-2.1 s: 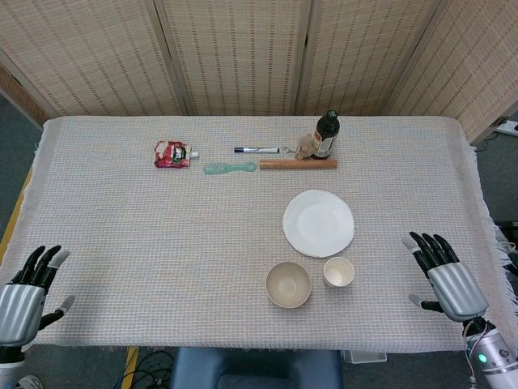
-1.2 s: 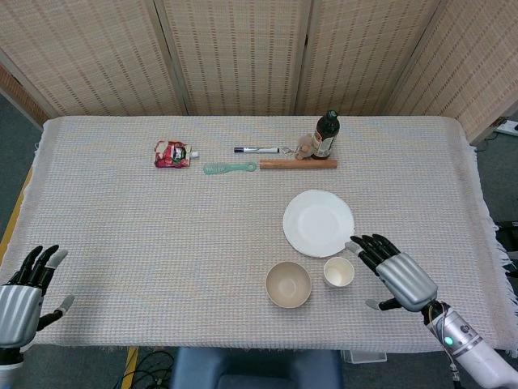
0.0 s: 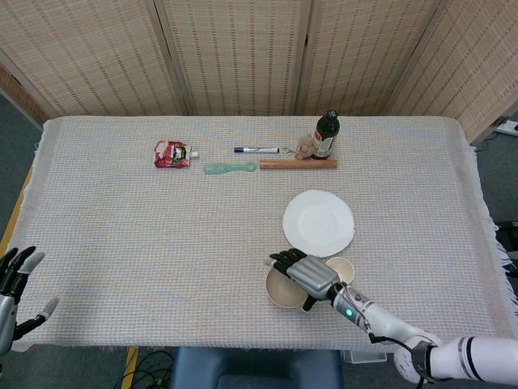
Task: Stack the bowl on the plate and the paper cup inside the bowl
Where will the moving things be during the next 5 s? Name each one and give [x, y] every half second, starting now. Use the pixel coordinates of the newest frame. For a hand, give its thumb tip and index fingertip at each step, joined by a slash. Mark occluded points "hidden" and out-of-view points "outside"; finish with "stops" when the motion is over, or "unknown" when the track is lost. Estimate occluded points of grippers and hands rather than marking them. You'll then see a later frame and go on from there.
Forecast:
beige bowl: [288, 284] [288, 284] [288, 284] [288, 284] [287, 282] [287, 266] [306, 223] [322, 215] [324, 217] stops
right robot hand: [302, 310]/[265, 261] [300, 309]/[264, 261] [299, 309]/[263, 261] [300, 311]/[264, 263] [299, 308]/[262, 260] [297, 292]/[265, 242] [310, 246]/[290, 194] [323, 236]/[308, 185] [326, 239]/[310, 190] stops

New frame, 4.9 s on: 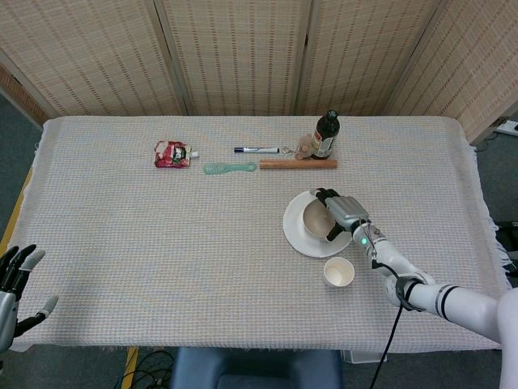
white paper cup: [338, 272] [338, 272] [338, 272] [338, 272] [338, 272] [338, 272] [338, 270] [338, 254] [340, 224] [336, 211] [329, 214]
right robot hand: [325, 241]/[310, 191] [329, 246]/[312, 196] [333, 257]/[313, 202] [348, 279]/[320, 224] [354, 294]/[321, 243] [351, 293]/[323, 252] [348, 288]/[326, 255] [346, 271]/[328, 239] [346, 242]/[332, 208] [340, 229]/[330, 196] [332, 230]/[323, 198]

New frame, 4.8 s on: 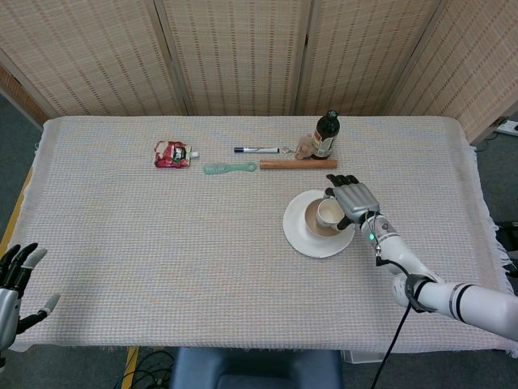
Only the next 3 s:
right robot hand: [334, 229]/[325, 197] [330, 231]/[321, 200] [330, 234]/[316, 189] [344, 240]/[328, 184] [387, 261]/[381, 206] [414, 279]/[416, 224] [412, 283]/[413, 228]

